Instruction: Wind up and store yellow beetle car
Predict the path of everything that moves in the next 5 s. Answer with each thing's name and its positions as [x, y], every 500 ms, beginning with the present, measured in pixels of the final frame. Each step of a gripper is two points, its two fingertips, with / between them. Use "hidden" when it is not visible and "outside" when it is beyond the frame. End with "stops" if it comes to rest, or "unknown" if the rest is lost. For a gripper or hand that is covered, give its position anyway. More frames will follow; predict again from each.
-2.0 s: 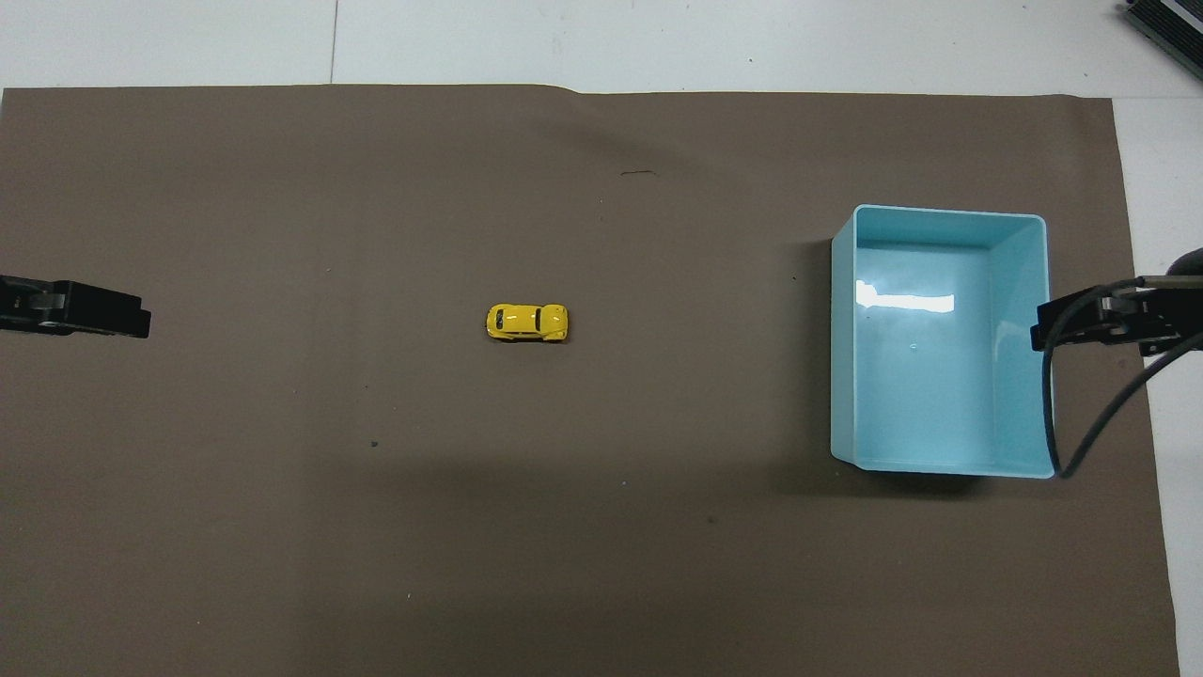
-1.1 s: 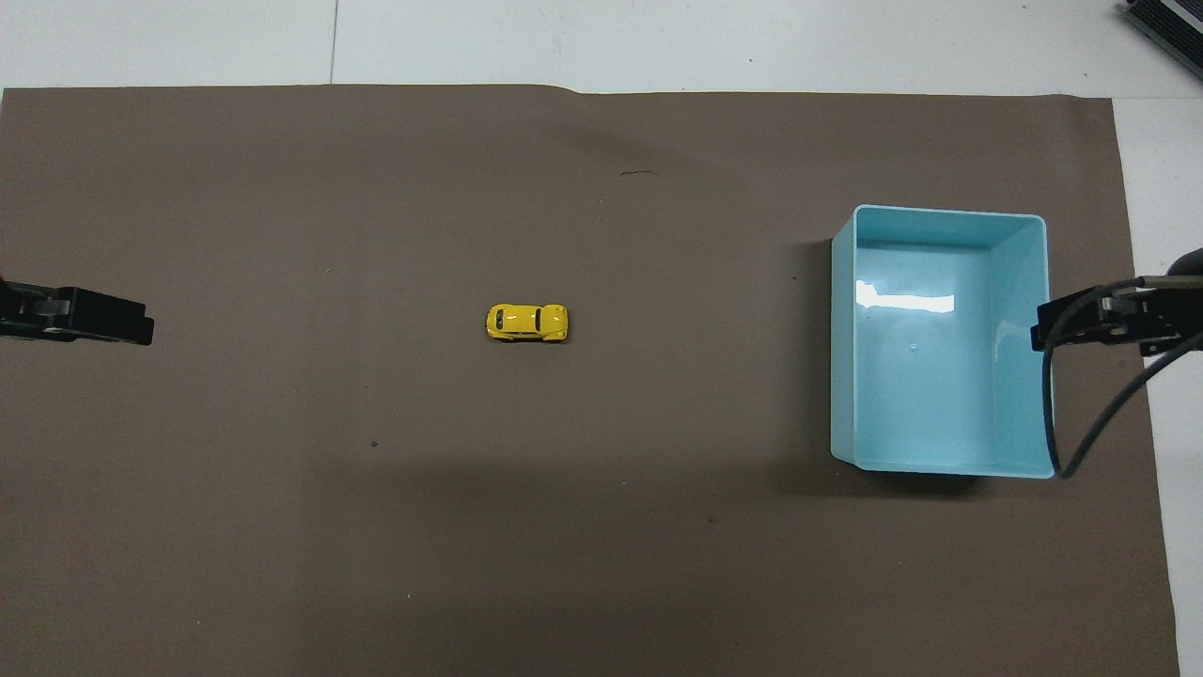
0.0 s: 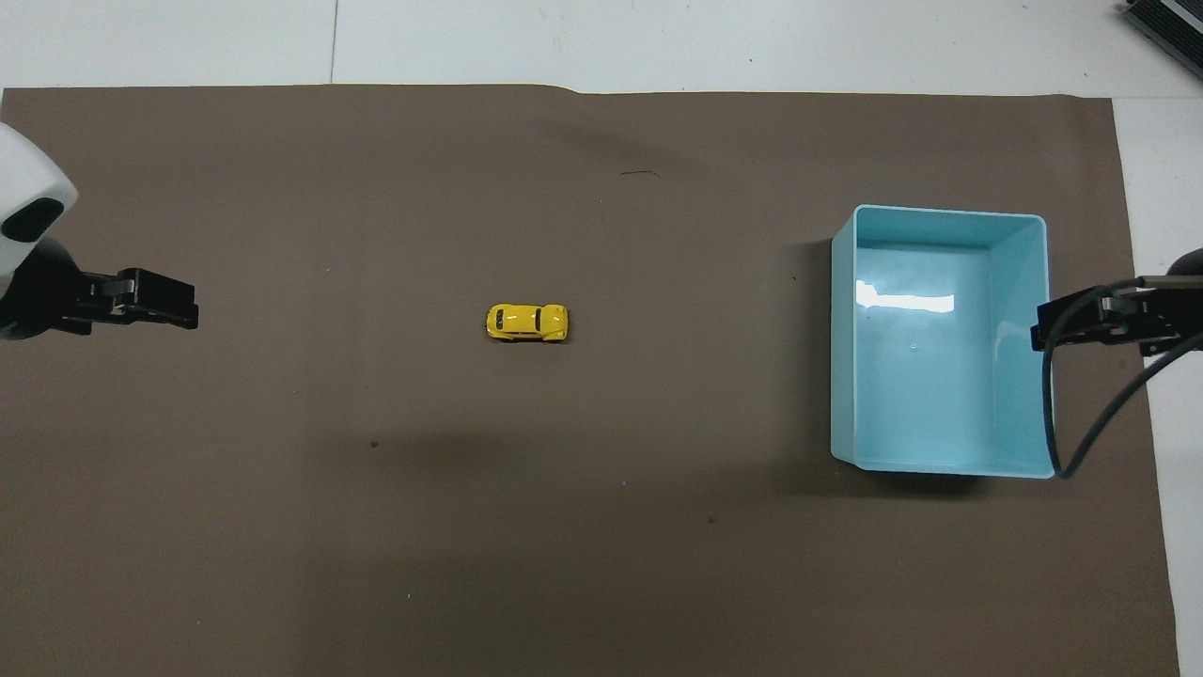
yellow beetle toy car: [526, 323] [526, 323] [526, 323] [526, 323] [526, 323] [526, 323] [526, 323] [526, 323] [528, 328] [523, 329] [489, 328]
robot's left gripper: [186, 312]/[85, 320] [207, 300]/[112, 331] [215, 293]/[136, 352] [251, 277]/[205, 358] [332, 260]/[315, 344] [446, 273]/[442, 348] [502, 275]/[507, 345] [529, 289]/[537, 354] [528, 310]/[532, 343] [525, 312]/[528, 339] [495, 312]/[499, 338]

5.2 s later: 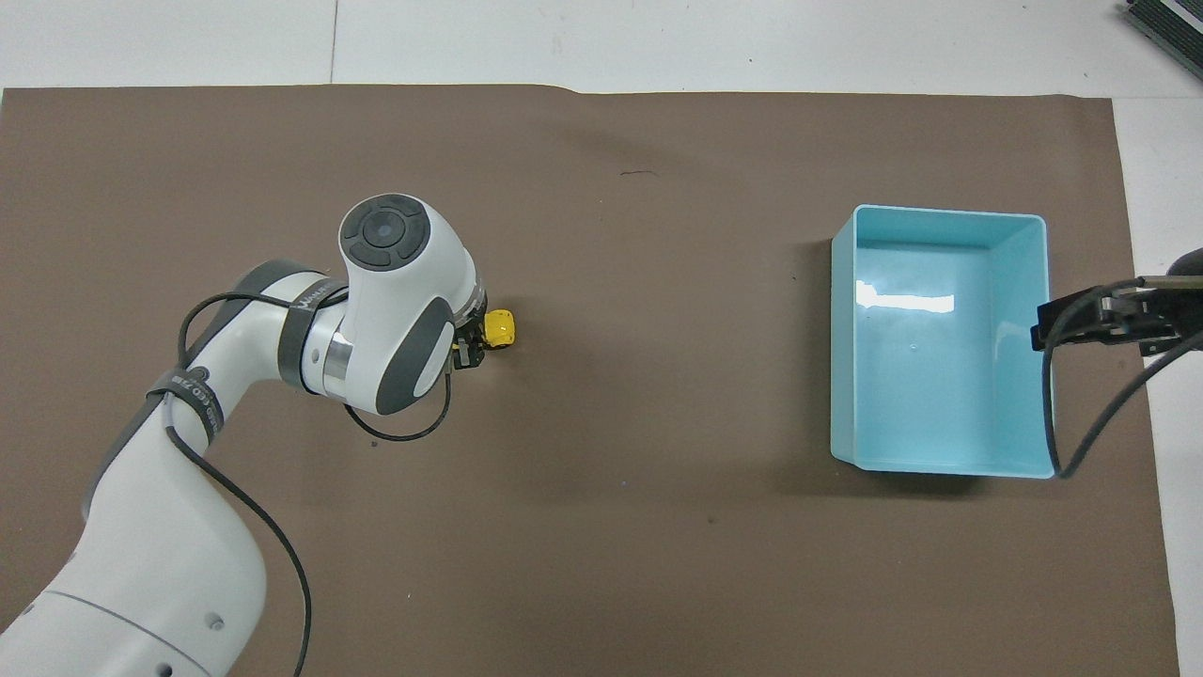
yellow beetle toy car: [474, 327] [415, 327] [446, 326] [619, 320] [790, 312] stops
robot's left gripper: [476, 311]/[479, 338] [410, 308]/[411, 335] [395, 299]/[395, 350] [364, 274]/[361, 340] [368, 260]/[365, 329] [367, 250]/[365, 320] [359, 218]/[359, 291] [343, 205]/[333, 283] [318, 222]/[280, 296] [292, 225]/[226, 280] [268, 249]/[183, 271]
robot's right gripper: [1143, 342]/[1041, 338] [1143, 342]/[1041, 338] [1143, 342]/[1041, 338] [1143, 342]/[1041, 338] [1143, 342]/[1041, 338] [1143, 342]/[1041, 338] [1143, 342]/[1041, 338] [1150, 342]/[1048, 337] [1102, 337]/[999, 330] [1038, 331]/[939, 310] [983, 339]/[894, 298]

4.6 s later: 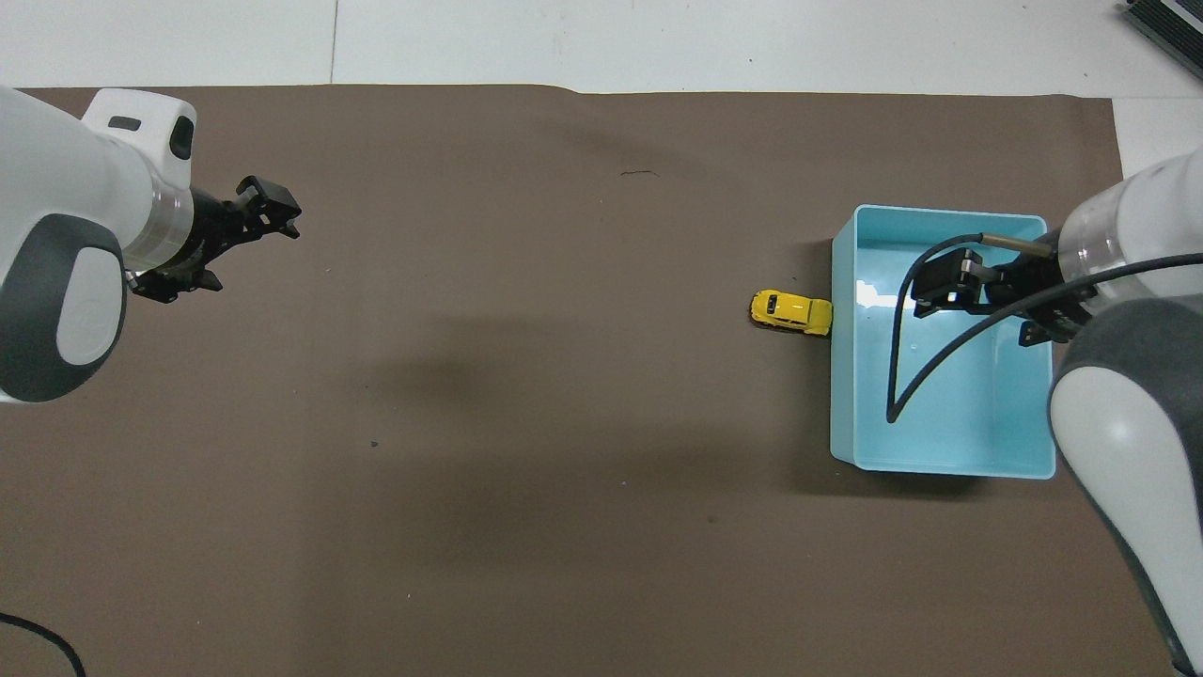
robot's left gripper: [284, 229]/[212, 277] [260, 257]/[174, 269] [230, 270]/[137, 272] [193, 291]/[91, 293] [165, 310]/[54, 311] [147, 307]/[31, 309] [149, 318]/[34, 319] [130, 316]/[14, 321] [137, 317]/[21, 320] [129, 318]/[13, 323] [122, 318]/[7, 324]
robot's right gripper: [1020, 333]/[923, 308] [967, 340]/[881, 293] [894, 356]/[839, 281] [828, 353]/[800, 274] [811, 352]/[800, 276] [783, 343]/[776, 274] [794, 345]/[788, 281] [799, 347]/[793, 283] [802, 347]/[797, 285] [795, 328]/[793, 297] [781, 330]/[777, 299]

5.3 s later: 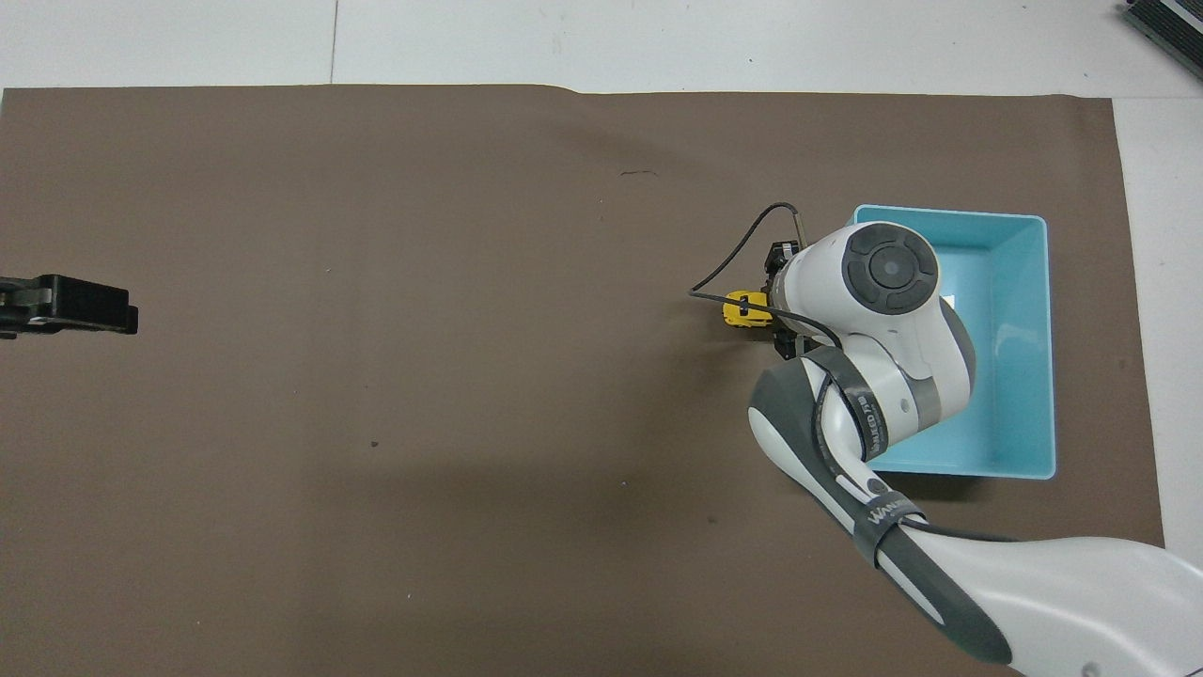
yellow beetle toy car: [765, 310] [771, 308] [783, 303] [829, 311] [925, 325] [982, 338] [972, 347] [952, 352] [936, 357] [924, 378] [921, 382]
robot's right gripper: [775, 324]/[770, 292] [788, 321]/[776, 287] [814, 315]/[793, 281] [877, 318]/[846, 289] [961, 319]/[921, 303] [1015, 323]/[975, 318] [987, 338]/[949, 338] [963, 347]/[929, 348] [954, 354]/[922, 358] [942, 372]/[911, 377] [940, 373]/[910, 378]

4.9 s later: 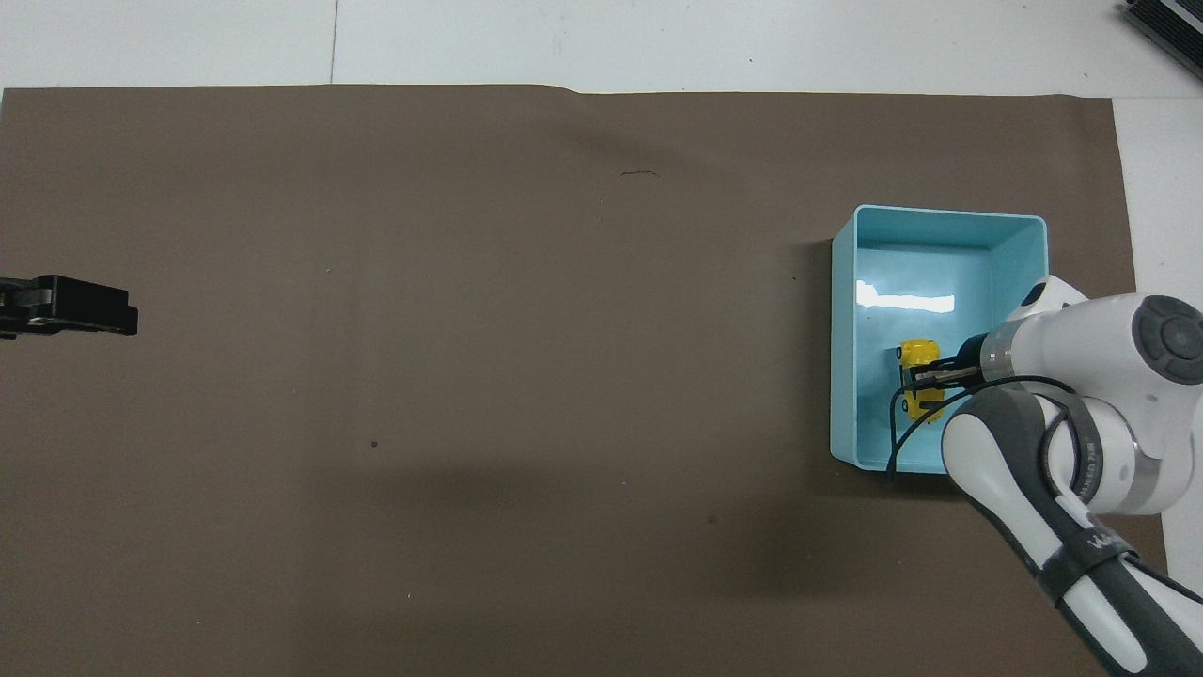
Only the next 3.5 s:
robot's right gripper: [940, 373]/[910, 378] [945, 374]/[905, 381] [956, 352]/[891, 365] [994, 332]/[922, 340] [1032, 328]/[949, 327] [1004, 327]/[915, 331] [1094, 335]/[996, 334] [1115, 336]/[1013, 335]

